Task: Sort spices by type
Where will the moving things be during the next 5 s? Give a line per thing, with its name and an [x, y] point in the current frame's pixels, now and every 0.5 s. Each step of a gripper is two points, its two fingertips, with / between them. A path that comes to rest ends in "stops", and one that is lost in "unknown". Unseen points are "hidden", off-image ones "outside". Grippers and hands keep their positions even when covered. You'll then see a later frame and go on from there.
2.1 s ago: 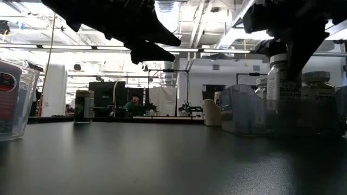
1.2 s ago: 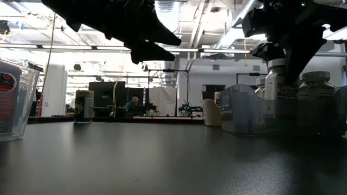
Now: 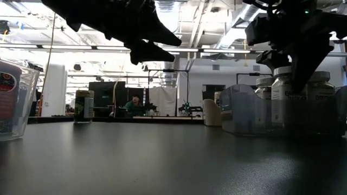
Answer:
robot's left gripper: [174, 58]/[178, 44] [173, 58]/[178, 44] [173, 58]/[178, 44] [173, 58]/[178, 44] [173, 58]/[178, 44] [173, 59]/[179, 43] [173, 59]/[179, 43] [175, 52]/[186, 39] [173, 46]/[184, 40] [156, 66]/[169, 62] [132, 67]/[137, 66]
robot's right gripper: [293, 91]/[279, 95] [297, 92]/[281, 96] [297, 92]/[281, 96] [298, 91]/[279, 96] [297, 79]/[278, 86] [298, 40]/[283, 55] [309, 23]/[303, 41] [326, 45]/[321, 57] [325, 50]/[323, 62] [312, 53]/[321, 64] [304, 56]/[316, 65]

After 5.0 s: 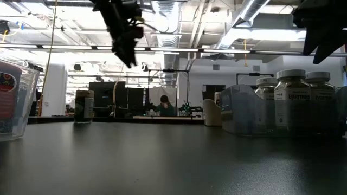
gold-lidded spice jar with dark label: [84, 107] [84, 107] [84, 107] [84, 107] [82, 107] [80, 107] [102, 95] [124, 83] [151, 86] [162, 97] [161, 100]
robot's left gripper: [132, 67]/[137, 66] [113, 74]/[106, 74] [100, 87]/[92, 87] [95, 92]/[82, 89] [90, 99]/[74, 95] [86, 99]/[73, 96] [88, 98]/[78, 96] [117, 81]/[114, 79] [138, 82]/[140, 77] [151, 96]/[158, 90] [144, 99]/[153, 94]
robot's right gripper: [304, 56]/[316, 65] [301, 57]/[314, 65] [299, 55]/[311, 64] [295, 54]/[306, 63] [292, 53]/[304, 62] [291, 52]/[303, 62] [290, 52]/[302, 62] [291, 52]/[300, 61] stops

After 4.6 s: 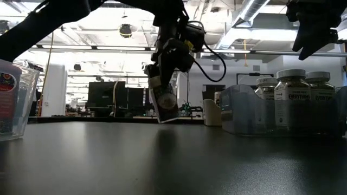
gold-lidded spice jar with dark label: [163, 99] [160, 100] [157, 100] [142, 101] [127, 102] [122, 102] [123, 104] stops
robot's left gripper: [151, 95]/[158, 90] [142, 100]/[151, 95] [141, 96]/[151, 91] [137, 96]/[144, 91] [114, 93]/[122, 89] [110, 95]/[118, 91] [115, 97]/[124, 94] [116, 94]/[127, 90] [141, 62]/[155, 59] [123, 74]/[140, 60] [107, 65]/[119, 50]
robot's right gripper: [293, 51]/[300, 61] [293, 51]/[300, 61] [294, 51]/[300, 61] [294, 51]/[300, 61] [294, 51]/[300, 61] [291, 50]/[297, 60] [291, 49]/[297, 60] [291, 50]/[297, 59] [289, 48]/[294, 58] [262, 25]/[259, 38] [198, 32]/[196, 43]

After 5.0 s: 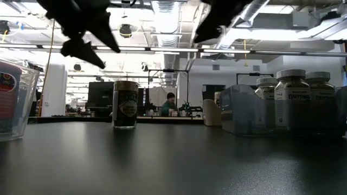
gold-lidded spice jar with dark label: [125, 105] [125, 105] [125, 105] [126, 105] [127, 104] [128, 104] [128, 104] [128, 104] [128, 104] [132, 104] [142, 104]
robot's left gripper: [107, 65]/[119, 50] [94, 87]/[102, 87] [110, 107]/[114, 106] [117, 110]/[118, 111] [130, 103]/[129, 99] [133, 101]/[130, 97] [108, 108]/[112, 100] [110, 107]/[114, 98] [112, 104]/[109, 101] [115, 122]/[113, 121] [131, 117]/[130, 117]
robot's right gripper: [198, 32]/[196, 43] [173, 51]/[174, 59] [175, 50]/[176, 59] [176, 51]/[177, 60] [176, 51]/[177, 60] [177, 51]/[177, 60] [177, 53]/[179, 61] stops

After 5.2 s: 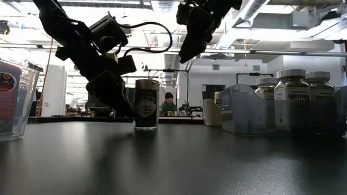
robot's left gripper: [133, 115]/[132, 116] [119, 101]/[119, 100] [106, 79]/[106, 76] [102, 77]/[101, 75] [97, 81]/[94, 80] stops
robot's right gripper: [178, 54]/[180, 62] [178, 58]/[181, 67] [167, 53]/[174, 65] [157, 65]/[164, 76] [137, 67]/[145, 74] [142, 77]/[151, 84] [138, 76]/[148, 84] [139, 74]/[150, 83] [143, 90]/[153, 96] [139, 85]/[149, 92] [138, 84]/[148, 91]

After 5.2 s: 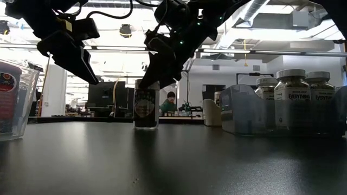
gold-lidded spice jar with dark label: [146, 104] [180, 89] [213, 75] [239, 66] [241, 80] [240, 90] [239, 94] [240, 96] hidden hidden hidden
robot's left gripper: [98, 81]/[94, 80] [97, 81]/[94, 80] [97, 81]/[95, 80] [97, 81]/[95, 80] [99, 79]/[98, 77] stops
robot's right gripper: [139, 85]/[148, 91] [155, 65]/[162, 74] [202, 40]/[205, 49] [237, 54]/[237, 60] [240, 67]/[237, 72] [240, 76]/[236, 81] [237, 79]/[233, 83] [238, 81]/[235, 84] [239, 86]/[235, 89] [238, 84]/[235, 89] [238, 83]/[235, 87]

